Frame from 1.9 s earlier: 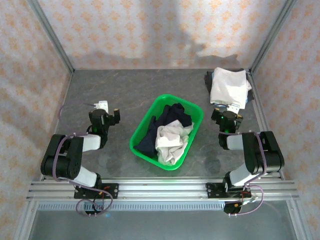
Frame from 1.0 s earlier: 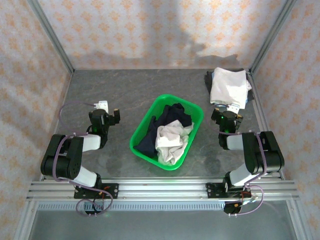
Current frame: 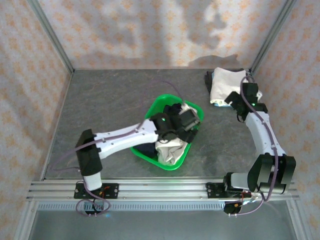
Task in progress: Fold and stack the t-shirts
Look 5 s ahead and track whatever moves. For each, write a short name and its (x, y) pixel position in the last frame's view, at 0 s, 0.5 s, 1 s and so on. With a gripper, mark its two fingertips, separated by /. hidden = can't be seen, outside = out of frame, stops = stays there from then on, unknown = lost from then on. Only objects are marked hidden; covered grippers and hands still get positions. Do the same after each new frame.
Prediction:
green plastic basket: (166, 132) (167, 131) (128, 106) (105, 92) (85, 82) stops
white t-shirt with black print: (173, 142) (172, 142) (130, 116) (109, 99) (92, 86) (90, 86) (91, 77) (92, 68) (126, 92) (167, 124) (167, 124)
dark navy t-shirt: (162, 128) (163, 127) (123, 101) (101, 89) (82, 81) stops
robot's left gripper: (175, 122)/(192, 134) (181, 137)/(190, 146) (146, 117)/(147, 119) (116, 93)/(117, 94) (105, 85)/(108, 86) (94, 82)/(111, 81) (92, 87)/(97, 86) (88, 51)/(88, 51) (136, 10)/(136, 10) (119, 85)/(136, 81) (163, 124)/(177, 130)
robot's right gripper: (230, 100)/(246, 110) (232, 106)/(247, 117) (233, 107)/(249, 118) (235, 105)/(250, 116) (236, 104)/(251, 115) (215, 97)/(231, 103) (205, 99)/(220, 103) (204, 98)/(217, 102) (202, 94)/(214, 97) (201, 103)/(214, 108) (191, 127)/(201, 130)

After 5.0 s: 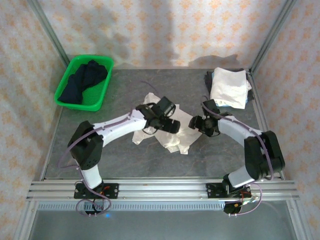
white t-shirt with black print: (167, 124) (166, 124) (178, 99) (151, 109) (134, 119) (134, 119) (136, 106) (138, 93) (147, 92) (161, 100) (164, 105)
robot's left gripper: (163, 124)/(176, 129) (173, 142)/(173, 142) (161, 82)/(161, 82) (117, 98)/(117, 98) (111, 129)/(123, 125) (115, 155)/(129, 153) (126, 142)/(126, 142) (87, 72)/(87, 72) (105, 29)/(105, 29) (93, 43)/(93, 43) (128, 132)/(128, 132)
robot's right gripper: (191, 127)/(201, 130) (197, 127)/(197, 127) (214, 67)/(214, 67) (163, 55)/(170, 56) (164, 108)/(177, 104) (161, 138)/(169, 134) (167, 127)/(167, 127) (187, 72)/(187, 72) (204, 46)/(204, 46) (216, 63)/(216, 63) (202, 106)/(212, 107)

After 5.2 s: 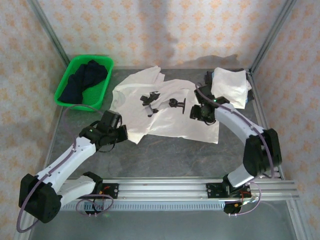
green plastic basket: (84, 83) (84, 83) (83, 83) (81, 83) (80, 83) stops
white t-shirt with black print: (162, 107) (158, 112) (155, 115) (155, 115) (155, 115) (155, 115) (155, 115) (155, 115) (155, 115) (154, 119) (152, 124)
robot's left gripper: (126, 135)/(126, 135) (107, 141)/(123, 138) (103, 90)/(115, 89) (94, 92)/(99, 92) (92, 92)/(102, 92) (97, 86)/(107, 88) (98, 89)/(102, 89) (98, 88)/(103, 88) (121, 83)/(130, 83) (125, 110)/(132, 111) (112, 121)/(120, 120)
robot's right gripper: (193, 116)/(203, 117) (195, 134)/(205, 136) (198, 128)/(208, 130) (196, 123)/(207, 125) (194, 122)/(205, 124) (193, 120)/(203, 123) (193, 120)/(203, 122) (192, 118)/(203, 120) (180, 117)/(190, 118) (176, 132)/(186, 133) (179, 128)/(190, 128)

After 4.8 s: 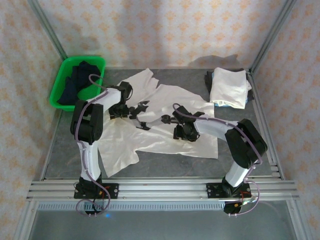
robot's left gripper: (116, 119)/(123, 118) (116, 107)/(125, 106) (127, 99)/(135, 98) (122, 97)/(130, 96) (116, 101)/(124, 100) stops
robot's right gripper: (177, 138)/(187, 138) (182, 100)/(192, 101) (178, 95)/(183, 97) (168, 88)/(175, 90) (175, 86)/(182, 89) (191, 87)/(200, 89) (191, 92)/(194, 92) (171, 114)/(179, 112) (194, 93)/(201, 96) (190, 97)/(191, 97) (200, 71)/(203, 72)

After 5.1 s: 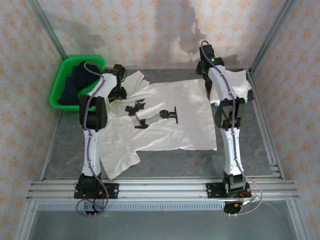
robot's left gripper: (115, 101)/(123, 100) (112, 103)/(125, 100) (108, 137)/(123, 135) (105, 166)/(119, 163) (123, 124)/(136, 121) (132, 88)/(140, 86) (128, 83)/(135, 80) (126, 81)/(134, 76) (119, 85)/(136, 79) (103, 158)/(119, 154) (104, 167)/(117, 164)
robot's right gripper: (200, 71)/(205, 73) (190, 105)/(199, 106) (208, 136)/(220, 140) (207, 142)/(216, 146) (195, 127)/(203, 130) (196, 136)/(204, 139) (198, 138)/(206, 141) (204, 143)/(213, 147) (210, 144)/(221, 149) (208, 145)/(218, 150) (207, 140)/(218, 145)

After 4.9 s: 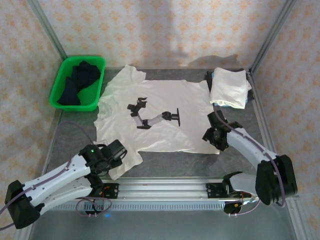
white t-shirt with black print: (153, 119) (153, 119) (153, 119) (153, 119) (153, 118) (153, 113) (154, 106) (154, 104) stops
robot's left gripper: (104, 166)/(117, 163) (104, 168)/(116, 165) (105, 172)/(117, 170) (111, 174)/(117, 173) (119, 164)/(119, 164) (113, 141)/(113, 141) (115, 116)/(115, 116) (116, 107)/(116, 107) (114, 106)/(114, 106) (115, 106)/(115, 106) (114, 99)/(120, 98)
robot's right gripper: (206, 140)/(217, 144) (208, 146)/(220, 151) (208, 148)/(220, 154) (210, 151)/(219, 156) (215, 150)/(215, 150) (215, 134)/(215, 134) (212, 118)/(212, 118) (212, 115)/(212, 115) (212, 115)/(212, 115) (211, 109)/(211, 109) (209, 108)/(214, 110)

